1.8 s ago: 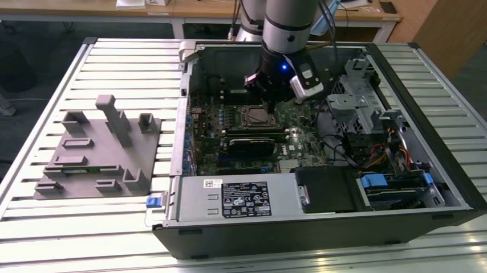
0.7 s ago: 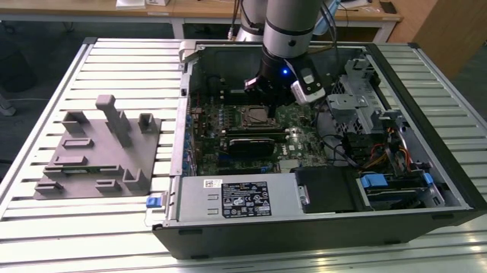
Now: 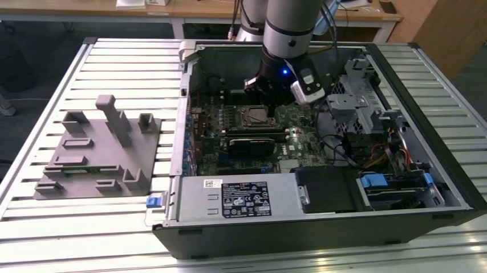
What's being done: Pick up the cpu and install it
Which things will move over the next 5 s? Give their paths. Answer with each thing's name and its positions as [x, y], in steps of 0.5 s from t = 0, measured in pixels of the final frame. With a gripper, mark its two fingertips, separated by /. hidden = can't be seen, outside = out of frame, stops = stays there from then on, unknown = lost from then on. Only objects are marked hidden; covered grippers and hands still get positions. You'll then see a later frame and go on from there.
gripper: [269, 119]/[269, 119] [269, 119]/[269, 119] [266, 119]/[266, 119] [263, 120]/[263, 120] [260, 122]/[259, 122] [259, 123]/[258, 123] stops

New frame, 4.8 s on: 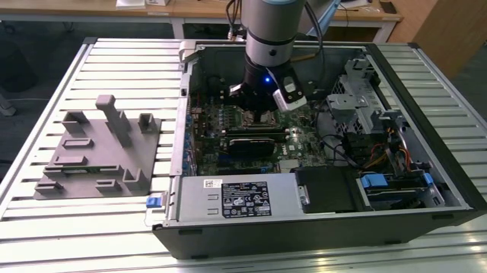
gripper: [256, 124]/[256, 124] [254, 125]/[254, 125] [252, 126]/[252, 126] [251, 126]/[251, 126] [250, 127]/[250, 127] [249, 128]/[248, 128] [248, 130]/[248, 130] [247, 130]/[247, 130] stops

